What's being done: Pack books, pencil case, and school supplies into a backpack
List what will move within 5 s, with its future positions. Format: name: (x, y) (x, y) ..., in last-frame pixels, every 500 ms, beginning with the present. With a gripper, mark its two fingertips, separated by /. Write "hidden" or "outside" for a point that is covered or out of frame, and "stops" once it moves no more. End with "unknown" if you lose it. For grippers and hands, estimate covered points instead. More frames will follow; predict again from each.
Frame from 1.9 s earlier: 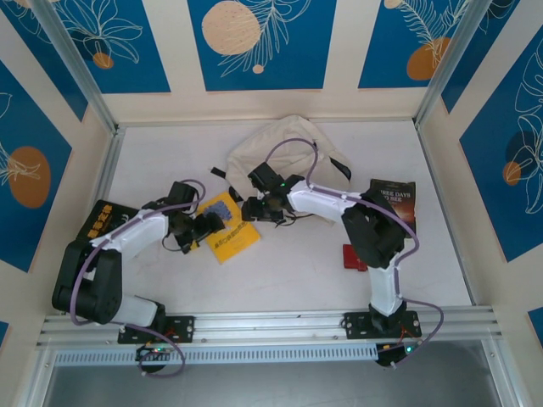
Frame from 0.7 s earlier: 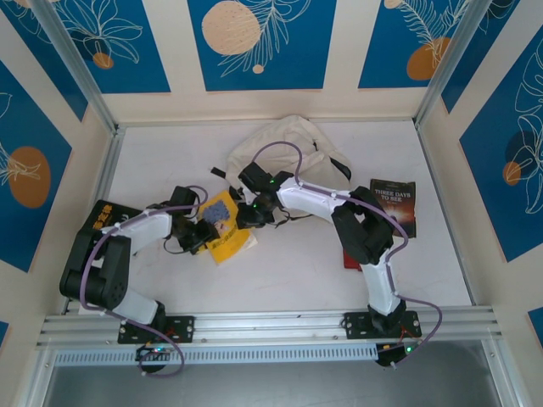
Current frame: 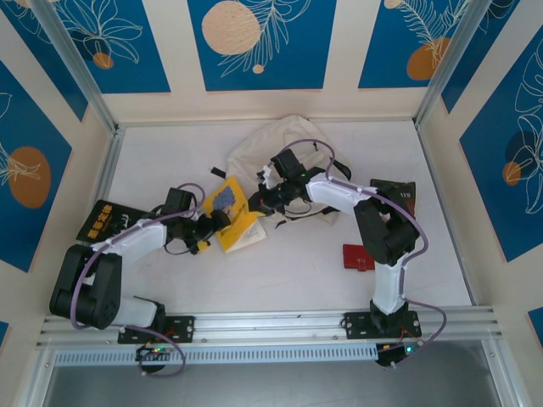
yellow book: (231, 217) (236, 207) (230, 201) (218, 181) (224, 152) (228, 141) (226, 143) (223, 147) (270, 147) (318, 153) (327, 161)
robot's left gripper: (198, 242)/(220, 227) (218, 225)/(232, 207) (216, 209)/(219, 206) (197, 191)/(199, 189) (205, 161)/(207, 158) (217, 150)/(218, 147) (214, 152)/(215, 149) (208, 155)/(209, 151) (195, 181)/(211, 161) (240, 185)/(255, 177) (258, 184)/(274, 178)
robot's right gripper: (250, 211)/(251, 211) (256, 203)/(257, 203) (263, 196)/(274, 204) (270, 191)/(284, 207) (261, 169)/(265, 192) (254, 147)/(255, 171) (248, 148)/(248, 169) (239, 151)/(239, 157) (274, 164)/(275, 167) (328, 161)/(330, 165) (335, 169)/(337, 172)

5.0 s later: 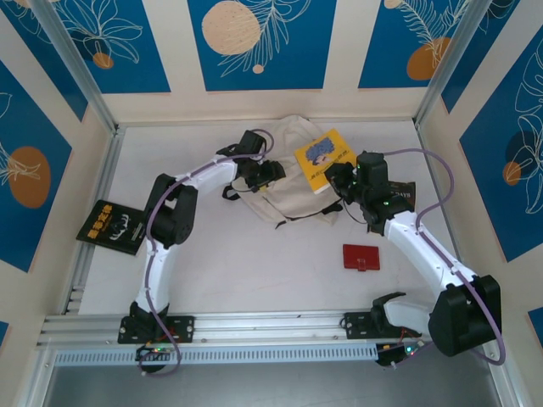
yellow book: (327, 161) (333, 171) (346, 175) (351, 177) (354, 177) (340, 187) (314, 201) (288, 196) (269, 185) (264, 181) hidden
cream backpack: (288, 171) (260, 187) (257, 189) (256, 190) (256, 189) (257, 188) stops
robot's left gripper: (258, 184)/(273, 178) (221, 197)/(238, 191) (242, 199)/(261, 202) (269, 213)/(283, 218) (276, 214)/(276, 215) (259, 175)/(259, 175) (265, 158)/(265, 158) (269, 159)/(269, 159) (268, 156)/(268, 156) (268, 157)/(268, 157) (251, 162)/(267, 163)
robot's right gripper: (335, 169)/(337, 172) (342, 178)/(344, 182) (353, 185)/(355, 188) (360, 185)/(362, 188) (362, 184)/(365, 188) (354, 193)/(356, 196) (327, 215)/(330, 218) (300, 197)/(302, 200) (280, 179)/(282, 182) (276, 181)/(286, 197) (306, 198)/(320, 213)

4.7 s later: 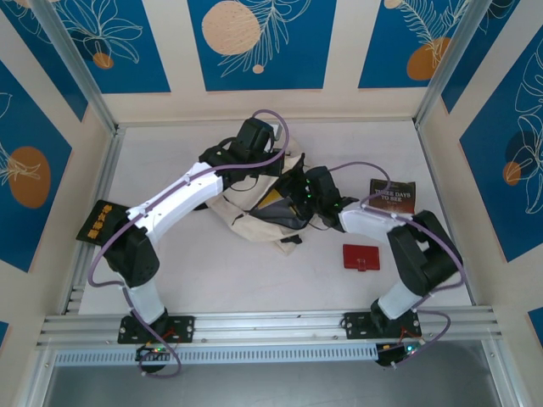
black book with yellow title: (115, 227) (115, 227) (115, 227) (115, 227) (119, 224) (152, 226) (163, 233) (174, 240) (183, 246) stops
robot's left gripper: (267, 156)/(267, 156) (219, 167)/(247, 165) (126, 208)/(154, 192) (123, 227)/(145, 212) (128, 224)/(148, 213) (160, 227)/(181, 217) (188, 247)/(211, 239) (160, 247)/(187, 235) (147, 271)/(167, 260) (155, 270)/(168, 263) (157, 270)/(170, 263)
robot's right gripper: (284, 186)/(294, 202) (323, 200)/(341, 216) (315, 196)/(338, 208) (308, 194)/(331, 204) (308, 194)/(331, 205) (308, 193)/(330, 204) (305, 195)/(327, 205) (256, 198)/(275, 200) (208, 221)/(220, 218) (205, 230)/(215, 228) (206, 234)/(212, 232)

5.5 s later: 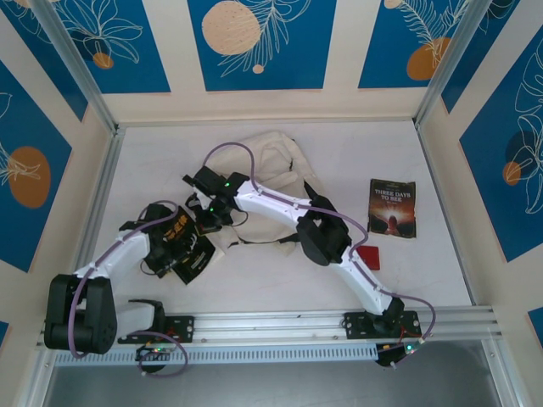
black book with yellow title: (182, 244) (190, 216) (216, 192) (214, 201) (212, 196) (210, 181) (208, 166) (213, 159) (222, 159) (232, 159) (273, 165)
robot's left gripper: (156, 270)/(170, 262) (140, 230)/(166, 213) (164, 213)/(188, 195) (177, 223)/(198, 208) (179, 222)/(184, 218) (157, 211)/(161, 208) (171, 172)/(173, 169) (208, 160)/(210, 157) (211, 159)/(213, 156) (210, 163)/(212, 160) (198, 174)/(215, 160)
robot's right gripper: (204, 231)/(205, 230) (207, 199)/(207, 199) (234, 177)/(234, 177) (236, 187)/(237, 187) (237, 190)/(255, 198) (254, 187)/(274, 195) (277, 178)/(291, 193) (267, 166)/(269, 187) (256, 168)/(254, 189) (255, 171)/(253, 180) (267, 172)/(267, 175)

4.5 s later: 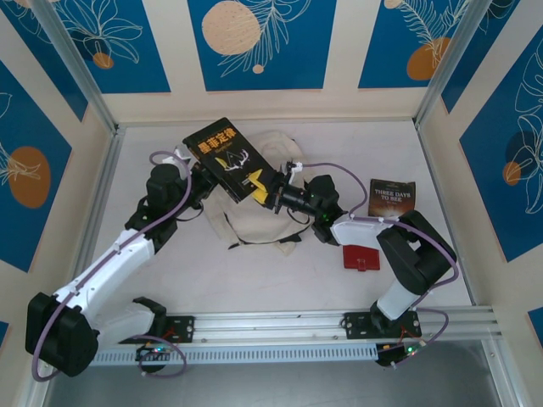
black book with yellow title: (232, 159) (273, 165) (314, 171) (355, 176) (357, 178) (358, 180) (353, 184) (335, 192) (311, 199) (283, 195) (267, 188)
robot's left gripper: (210, 163)/(212, 160) (198, 174)/(215, 161) (206, 188)/(234, 183) (262, 202)/(281, 210) (277, 205)/(293, 213) (282, 212)/(284, 214) (274, 191)/(274, 191) (261, 164)/(262, 164) (269, 165)/(269, 165) (268, 164)/(268, 164) (263, 165)/(263, 165)
robot's right gripper: (255, 171)/(253, 180) (267, 172)/(266, 176) (317, 172)/(318, 175) (366, 191)/(368, 194) (370, 193)/(372, 196) (370, 194)/(372, 197) (370, 196)/(373, 199) (352, 204)/(355, 207) (326, 210)/(328, 212) (299, 202)/(301, 205) (281, 188)/(282, 191)

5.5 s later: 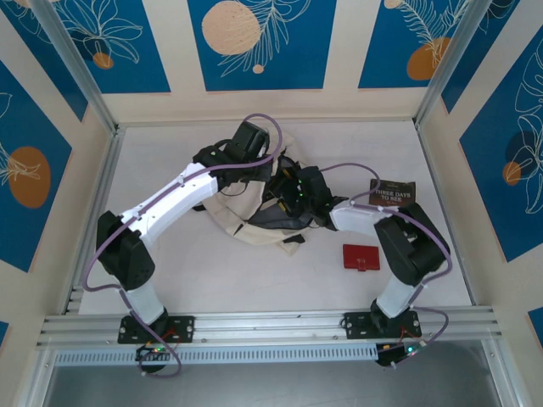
black book with yellow title: (263, 187) (258, 187) (253, 187) (252, 189) hidden hidden hidden hidden hidden hidden hidden
brown Three Days to See book: (392, 209) (392, 209) (392, 209) (391, 208) (380, 206) (364, 206) (364, 206) (364, 206) (356, 200) (347, 182) (324, 170)
cream backpack: (260, 187) (255, 191) (251, 195) stops
robot's left gripper: (250, 163)/(250, 163) (233, 180)/(233, 180) (218, 193)/(222, 193) (201, 189)/(231, 189) (198, 188)/(230, 188) (199, 188)/(230, 188) (199, 190)/(231, 190) (198, 191)/(230, 191) (199, 192)/(231, 191) (212, 191)/(242, 187) (240, 184)/(262, 176)
robot's right gripper: (276, 186)/(283, 198) (319, 196)/(335, 208) (361, 200)/(382, 210) (366, 209)/(385, 217) (351, 205)/(370, 211) (334, 200)/(352, 207) (383, 211)/(397, 223) (378, 216)/(387, 224) (377, 213)/(378, 214) (371, 189)/(372, 189) (343, 176)/(343, 177)

